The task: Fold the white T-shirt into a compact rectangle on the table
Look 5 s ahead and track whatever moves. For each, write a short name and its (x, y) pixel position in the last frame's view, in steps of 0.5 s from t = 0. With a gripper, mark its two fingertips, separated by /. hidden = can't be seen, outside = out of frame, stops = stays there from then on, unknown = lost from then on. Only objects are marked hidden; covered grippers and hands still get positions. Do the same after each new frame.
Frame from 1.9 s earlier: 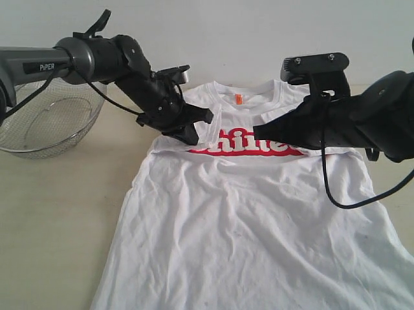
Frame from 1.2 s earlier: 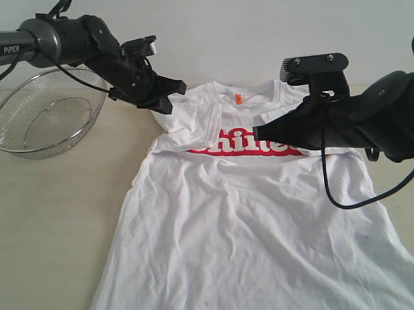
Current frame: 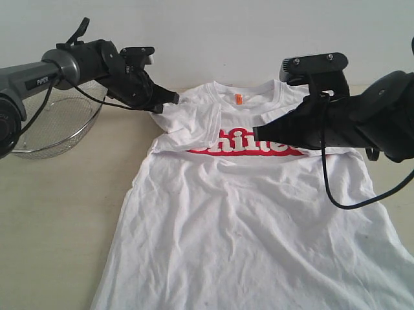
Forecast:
robot's left gripper: (160, 109)/(162, 109) (149, 109)/(151, 109) (149, 99)/(150, 99) (164, 109)/(166, 109) (155, 125)/(156, 125) (154, 128)/(156, 129) (140, 75)/(142, 75) (88, 55)/(90, 55) (162, 121)/(164, 120) (166, 132)/(168, 132) (162, 150)/(164, 150)
robot's right gripper: (284, 130)/(284, 130) (283, 130)/(284, 130) (284, 130)/(284, 130) (285, 128)/(285, 128) (285, 127)/(285, 127) (285, 127)/(285, 127) (284, 129)/(284, 129) (306, 108)/(306, 108) (280, 133)/(280, 133) (282, 131)/(282, 131) (283, 129)/(284, 129)

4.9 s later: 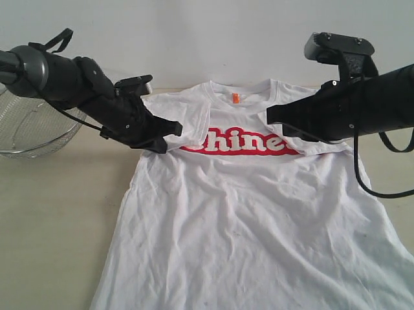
robot's left gripper: (163, 149)/(165, 149) (151, 156)/(153, 156) (147, 160)/(149, 160) (141, 162)/(143, 162) (120, 134)/(123, 134) (107, 190)/(109, 190) (115, 262)/(117, 262) (112, 232)/(115, 232) stops
robot's right gripper: (283, 130)/(283, 130) (284, 129)/(284, 129) (284, 129)/(284, 129) (284, 129)/(284, 129) (295, 105)/(308, 110) (371, 157)/(400, 166) (383, 237)/outside (353, 207)/(366, 212) (345, 201)/(345, 201) stops

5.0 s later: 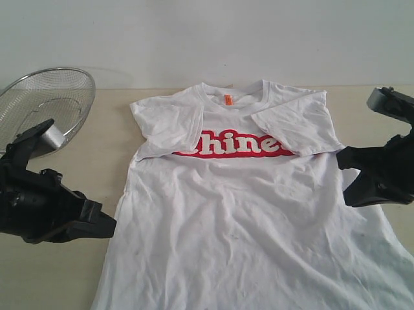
robot's left gripper: (113, 230)/(115, 230) (113, 230)/(115, 230) (113, 230)/(115, 230) (113, 229)/(115, 229) (113, 229)/(115, 229) (113, 229)/(115, 229) (113, 229)/(115, 230) (113, 256)/(116, 257) (108, 273)/(124, 273) stops
robot's right gripper: (345, 200)/(345, 200) (345, 200)/(345, 200) (345, 200)/(345, 200) (345, 200)/(345, 200) (345, 200)/(345, 200) (356, 166)/(356, 166) (371, 138)/(371, 138) outside outside outside outside

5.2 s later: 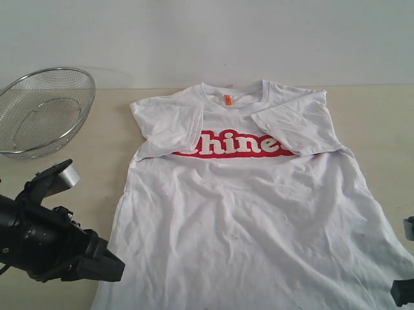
white T-shirt: (245, 215) (245, 215) (245, 215) (245, 215) (245, 215) (245, 215) (245, 215) (245, 215) (245, 215) (245, 215) (244, 205)
robot's left gripper: (109, 272)/(125, 273) (109, 273)/(125, 274) (110, 273)/(125, 274) (116, 277)/(120, 277) outside outside outside outside outside outside outside
robot's right gripper: outside outside outside outside outside outside outside outside outside outside (382, 284)/(382, 284)

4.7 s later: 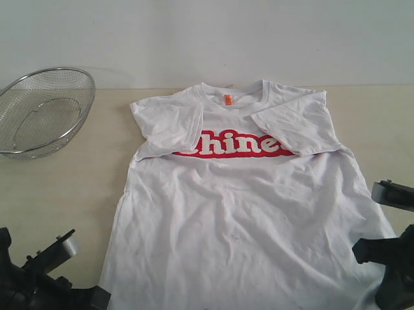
white T-shirt: (245, 214) (243, 200) (242, 186) (240, 188) (237, 203) (228, 220) (218, 230) (214, 231) stops
robot's left gripper: outside (122, 291)/(124, 290) (135, 204)/(137, 203) (111, 186)/(113, 185) (77, 219)/(79, 219) (48, 248)/(50, 248) (21, 284)/(22, 285) (13, 288)/(15, 288) (13, 276)/(15, 277) stops
robot's right gripper: (382, 308)/(382, 308) (378, 274)/(378, 274) (360, 178)/(360, 178) (373, 157)/(374, 157) (404, 203)/(404, 203) outside outside outside outside outside outside

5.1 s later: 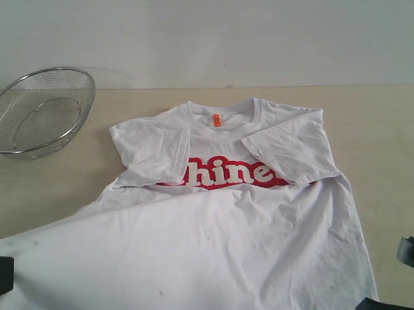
white T-shirt: (213, 231) (213, 231) (213, 231) (213, 231) (212, 232) (211, 232) (211, 233) (211, 234) (211, 230) (210, 225) (212, 215)
robot's left gripper: (13, 276)/(15, 277) (13, 276)/(15, 277) (13, 276)/(15, 277) (13, 277)/(15, 278) (13, 279)/(15, 281) (14, 281)/(15, 283) (14, 283)/(15, 284) (14, 283)/(15, 284) (14, 282)/(15, 284) (16, 262)/(17, 263) (50, 197)/(53, 197)
robot's right gripper: outside outside outside outside outside outside outside outside outside (307, 290)/(307, 290) (295, 211)/(295, 211)

